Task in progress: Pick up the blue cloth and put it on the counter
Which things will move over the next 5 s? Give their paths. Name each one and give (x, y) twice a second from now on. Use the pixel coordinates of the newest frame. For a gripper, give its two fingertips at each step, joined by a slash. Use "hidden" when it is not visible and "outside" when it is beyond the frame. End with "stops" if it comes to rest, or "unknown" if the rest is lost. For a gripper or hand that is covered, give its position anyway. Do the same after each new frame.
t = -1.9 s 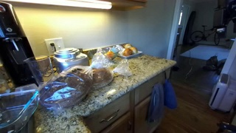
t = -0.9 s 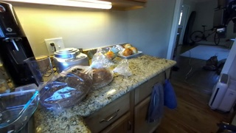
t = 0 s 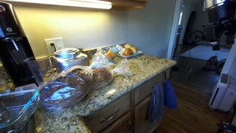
robot gripper: (216, 50)/(229, 44) (216, 50)/(229, 44) (216, 50)/(229, 44) (207, 54)/(221, 48) (199, 59)/(212, 53) (195, 65)/(207, 58) (192, 68)/(202, 62) (187, 73)/(195, 67) (186, 75)/(192, 70) (184, 77)/(189, 71) (183, 81)/(187, 75)

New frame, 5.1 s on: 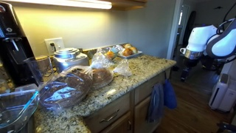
blue cloth: (170, 95) (170, 95) (170, 95) (170, 95) (170, 95) (170, 95) (170, 95) (170, 95) (172, 94) (172, 91) (173, 90)
robot gripper: (183, 81)/(187, 76) (183, 83)/(186, 78) (181, 82)/(184, 77) (178, 83)/(181, 79) (173, 86)/(176, 81) (169, 86)/(172, 82) (166, 86)/(168, 83) (168, 85)/(169, 84) (171, 84)/(171, 83) (171, 81)/(171, 80) (172, 80)/(173, 79)

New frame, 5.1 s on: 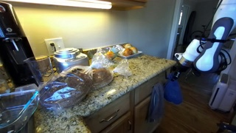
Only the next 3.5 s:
blue cloth: (173, 90) (174, 87) (174, 83) (173, 77) (171, 69) (163, 58) (152, 53) (152, 58)
robot gripper: (173, 80)/(173, 79) (173, 77)/(174, 76) (174, 72)/(174, 71) (172, 66)/(173, 65) (168, 58)/(169, 57) (160, 46)/(161, 46) (153, 42)/(154, 41) (155, 56)/(157, 55)

